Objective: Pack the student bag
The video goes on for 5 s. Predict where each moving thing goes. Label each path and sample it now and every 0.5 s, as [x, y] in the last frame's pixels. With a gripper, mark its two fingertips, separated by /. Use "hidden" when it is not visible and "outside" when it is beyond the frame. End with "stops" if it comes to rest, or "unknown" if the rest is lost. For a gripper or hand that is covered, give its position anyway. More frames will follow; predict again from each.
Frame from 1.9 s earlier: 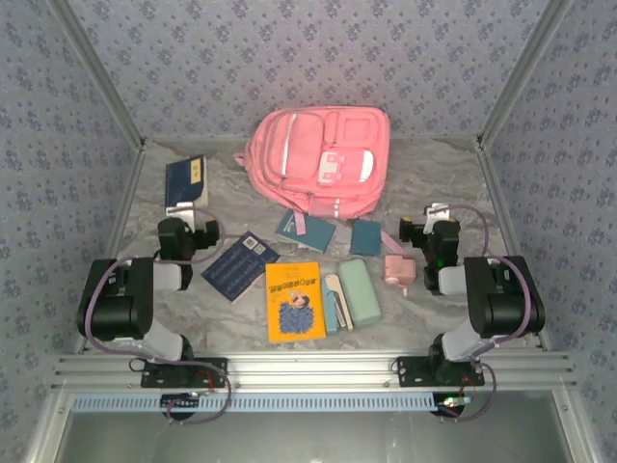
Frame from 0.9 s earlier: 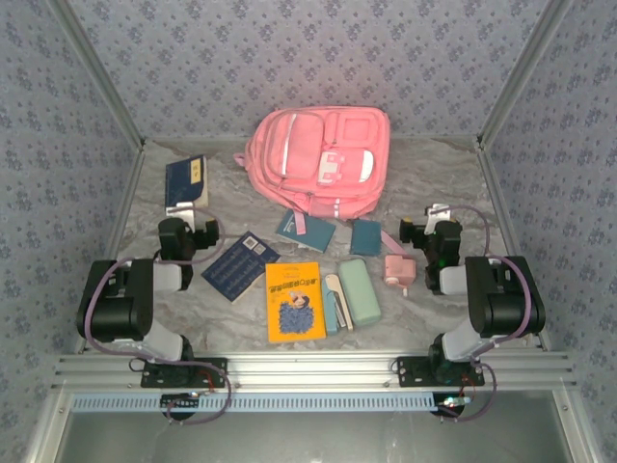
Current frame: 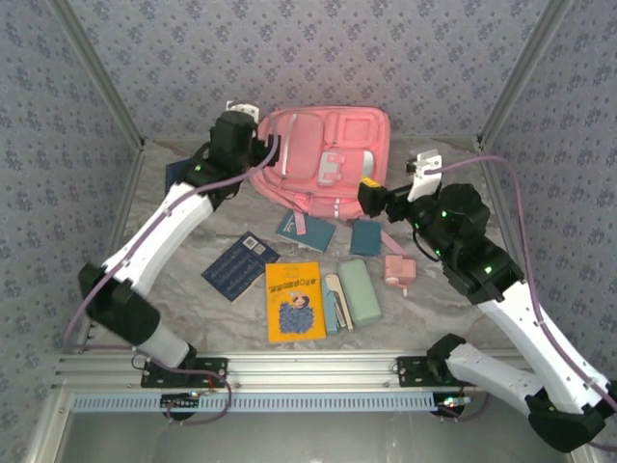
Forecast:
pink backpack: [319, 161] [319, 161] [318, 161] [314, 161] [306, 168] [303, 180] [304, 195] stops
small teal wallet: [365, 237] [365, 237] [365, 237] [365, 238] [369, 241] [376, 243] [384, 246] stops
robot's left gripper: [231, 134]/[271, 139] [252, 142]/[280, 142] [274, 153]/[282, 153] [280, 143]/[280, 143] [290, 123]/[290, 123] [291, 168]/[291, 168] [289, 160]/[289, 160] [253, 171]/[258, 168] [221, 239]/[241, 231] [223, 243]/[243, 238] [235, 250]/[254, 249]
robot's right gripper: [363, 178]/[403, 166] [372, 212]/[407, 215] [368, 227]/[402, 229] [365, 227]/[392, 230] [351, 220]/[368, 219] [306, 200]/[321, 194] [293, 193]/[303, 186] [288, 201]/[299, 195] [284, 215]/[301, 209] [284, 223]/[284, 223] [286, 207]/[286, 207]

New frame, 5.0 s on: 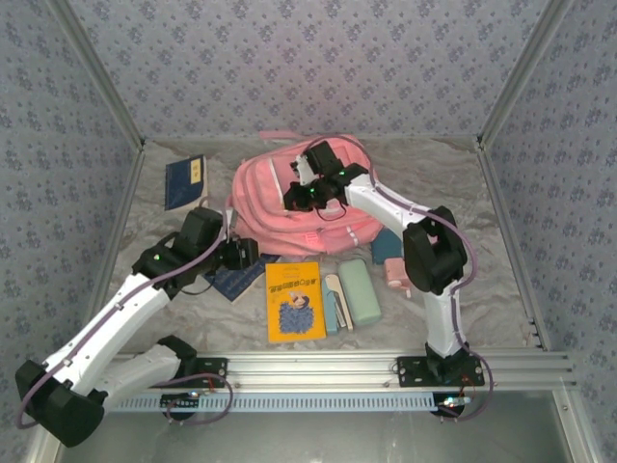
pink backpack: [307, 197] [311, 191] [316, 188] [319, 187] [321, 185] [321, 183] [322, 182] [323, 181] [325, 179] stops
robot's left gripper: [235, 250]/[254, 249] [249, 266]/[266, 268] [275, 247]/[294, 250] [305, 245]/[318, 249] [318, 237]/[330, 242] [316, 233]/[321, 234] [315, 237]/[315, 237] [322, 234]/[322, 234] [332, 232]/[332, 232] stops
robot's right gripper: [286, 206]/[286, 206] [294, 182]/[294, 182] [300, 174]/[300, 174] [304, 168]/[305, 168] [304, 167]/[304, 167] [305, 163]/[305, 164] [321, 156]/[332, 167] [372, 193]/[382, 207] [343, 210]/[351, 229] [338, 218]/[339, 219] [339, 218]/[339, 219]

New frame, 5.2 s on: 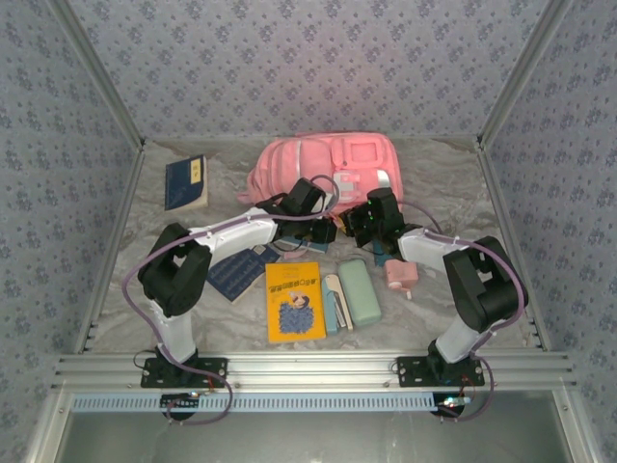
pink backpack: [327, 176] [329, 178] [333, 182] [339, 186] [343, 189] [348, 193] [355, 198] [354, 197] [355, 196] [351, 196] [325, 196]
robot's left gripper: [331, 235]/[334, 235] [330, 237]/[331, 237] [324, 239]/[324, 239] [311, 238]/[312, 238] [310, 236]/[310, 236] [332, 235]/[332, 235] [345, 245]/[345, 245] [350, 244]/[350, 244] [341, 243]/[341, 243] [313, 238]/[313, 238] [306, 235]/[307, 235]
robot's right gripper: [339, 218]/[339, 220] [342, 221]/[342, 223] [349, 223]/[350, 225] [373, 221]/[374, 222] [390, 203]/[400, 214] [372, 205]/[383, 221] [361, 228]/[369, 247] [363, 230]/[364, 234] [368, 230]/[368, 230] [378, 226]/[378, 226] [366, 205]/[368, 206]

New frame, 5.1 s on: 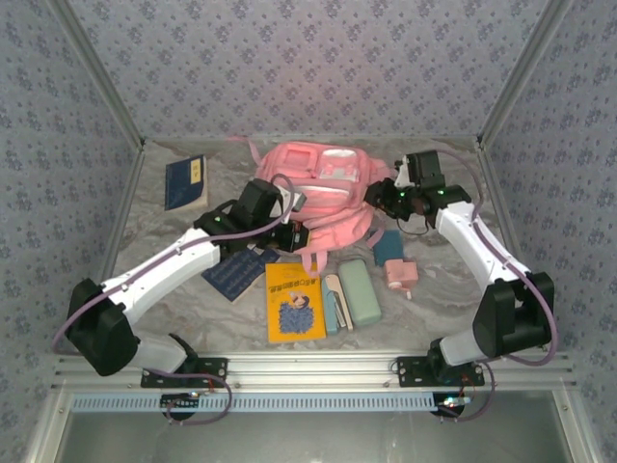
pink backpack: [319, 196] [316, 205] [317, 205] [319, 204] [320, 203] [324, 203] [329, 203] [335, 205] [335, 204] [336, 200] [336, 197]
robot's left gripper: [308, 238]/[308, 238] [319, 253]/[319, 253] [321, 251]/[321, 251] [318, 253]/[318, 253] [308, 249]/[309, 249] [299, 246]/[299, 246] [308, 242]/[308, 242] [326, 250]/[326, 250] [325, 250]/[326, 250] [318, 239]/[318, 239] [303, 229]/[303, 229]
robot's right gripper: [366, 198]/[374, 204] [361, 220]/[371, 231] [333, 234]/[341, 245] [334, 241]/[334, 241] [347, 236]/[347, 236] [373, 231]/[374, 231] [378, 220]/[388, 233] [339, 230]/[352, 245] [344, 237]/[344, 237] [353, 228]/[353, 228] [362, 222]/[362, 222]

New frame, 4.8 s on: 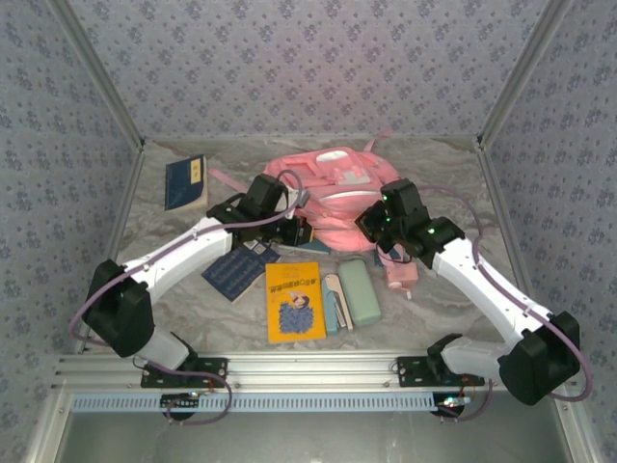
pink backpack: [335, 198] [336, 196] [335, 191] [332, 176] [321, 152] [320, 174] [323, 176] stops
robot's left gripper: [310, 234]/[310, 234] [294, 226]/[294, 226] [284, 209]/[285, 209] [252, 202]/[268, 198] [229, 221]/[247, 217] [230, 228]/[250, 226] [254, 247]/[274, 249] [274, 251]/[295, 256] [313, 190]/[331, 199] [317, 176]/[331, 181] [329, 194]/[339, 197]
robot's right gripper: [360, 223]/[360, 223] [364, 223]/[364, 223] [364, 221]/[364, 221] [342, 208]/[343, 208] [323, 146]/[323, 146] [302, 199]/[315, 206] [325, 198]/[347, 199] [346, 246]/[368, 246] [367, 252]/[390, 253] [367, 257]/[389, 260] [368, 256]/[389, 260]

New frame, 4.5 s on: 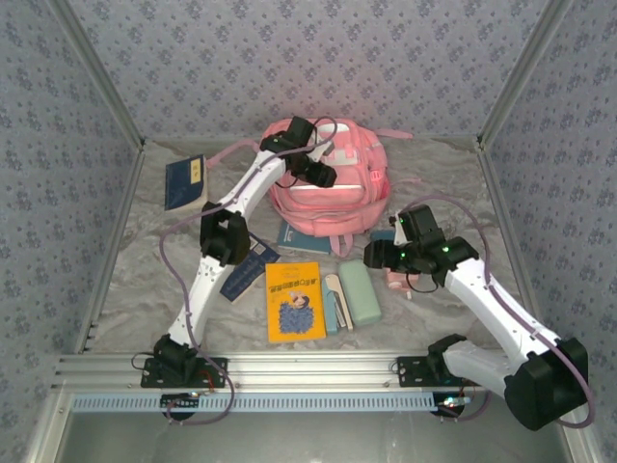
pink backpack: [325, 176] [325, 178] [326, 179] [326, 180] [326, 180] [322, 177] [302, 181] [270, 199] [238, 216] [231, 224] [236, 228]
robot's left gripper: [318, 178]/[332, 182] [329, 194]/[339, 198] [332, 198]/[339, 201] [331, 197]/[337, 200] [336, 195]/[336, 195] [329, 141]/[329, 141] [305, 110]/[305, 110] [274, 116]/[274, 116] [219, 177]/[219, 177] [226, 182]/[226, 182] [233, 187]/[233, 187]
robot's right gripper: [368, 257]/[390, 260] [368, 256]/[389, 260] [368, 259]/[389, 262] [367, 259]/[388, 263] [368, 258]/[389, 263] [367, 233]/[387, 240] [356, 208]/[376, 216] [299, 213]/[320, 216] [295, 229]/[319, 228] [340, 262]/[366, 257] [320, 241]/[337, 243]

